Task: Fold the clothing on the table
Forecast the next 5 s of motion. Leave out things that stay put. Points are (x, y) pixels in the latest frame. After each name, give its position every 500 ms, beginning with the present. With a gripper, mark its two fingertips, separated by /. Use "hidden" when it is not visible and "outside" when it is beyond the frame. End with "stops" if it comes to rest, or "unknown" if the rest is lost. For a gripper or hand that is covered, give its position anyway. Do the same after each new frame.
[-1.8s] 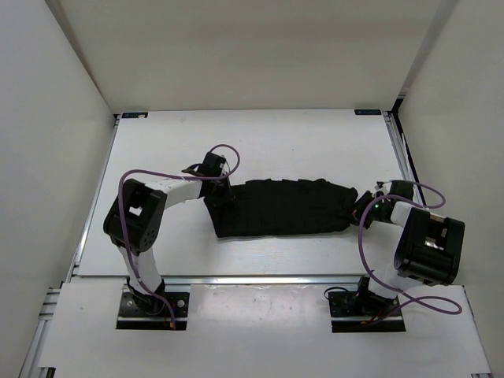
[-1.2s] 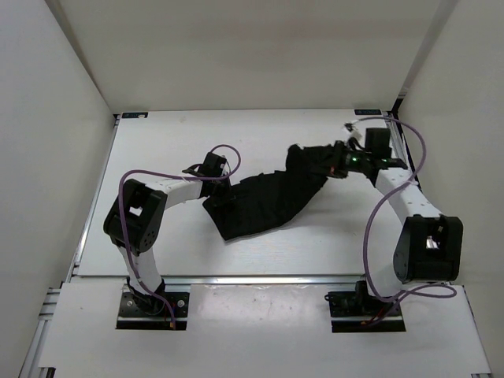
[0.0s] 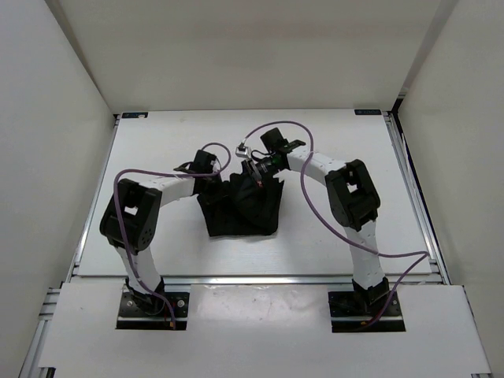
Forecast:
black pleated skirt: (242, 206) (233, 205) (230, 205) (230, 205) (230, 205) (230, 204) (225, 197) (209, 198) (214, 197) (226, 188) (235, 183)
robot's left gripper: (227, 202)/(227, 202) (205, 184)/(205, 184) (197, 211)/(215, 199) (212, 210)/(228, 195) (210, 220)/(229, 207) (224, 216)/(224, 216) (221, 192)/(221, 192) (205, 204)/(205, 204) (229, 186)/(229, 186) (265, 168)/(265, 168) (280, 159)/(280, 159)
robot's right gripper: (235, 200)/(236, 200) (236, 187)/(235, 194) (273, 155)/(282, 161) (287, 197)/(301, 200) (291, 197)/(305, 200) (291, 199)/(306, 203) (288, 199)/(302, 203) (285, 202)/(292, 204) (262, 199)/(262, 199) (277, 192)/(277, 192) (275, 195)/(275, 195)

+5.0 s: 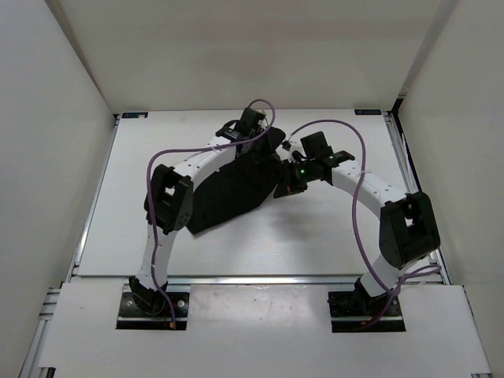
black pleated skirt: (235, 183) (235, 180) (233, 177) (231, 177) (230, 177) (229, 183) (228, 192) (229, 203) (235, 209) stops
robot's left gripper: (279, 160)/(279, 160) (274, 150)/(274, 150) (267, 142)/(267, 142) (255, 153)/(255, 153) (255, 151)/(255, 151) (249, 149)/(249, 149) (229, 175)/(229, 175) (228, 208)/(228, 208) (232, 211)/(236, 207) (228, 196)/(228, 196) (223, 181)/(223, 181)
robot's right gripper: (274, 196)/(274, 196) (275, 201)/(275, 201) (269, 192)/(269, 192) (254, 193)/(254, 193) (254, 189)/(254, 189) (258, 187)/(258, 187) (261, 186)/(261, 186) (259, 187)/(259, 187) (261, 186)/(261, 186) (267, 161)/(267, 161) (235, 205)/(235, 205)

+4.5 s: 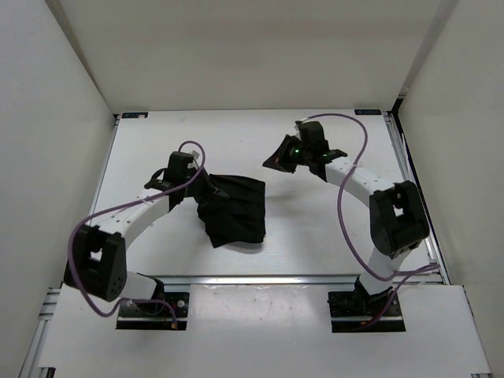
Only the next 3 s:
robot's left gripper: (227, 195)/(227, 195) (223, 181)/(223, 181) (217, 177)/(217, 177) (220, 182)/(220, 182) (204, 176)/(204, 176) (209, 190)/(209, 190) (178, 204)/(200, 194)
robot's right gripper: (264, 164)/(264, 164) (234, 208)/(234, 208) (240, 238)/(240, 238) (237, 204)/(237, 204) (241, 257)/(241, 257) (258, 214)/(258, 214) (311, 187)/(318, 192)

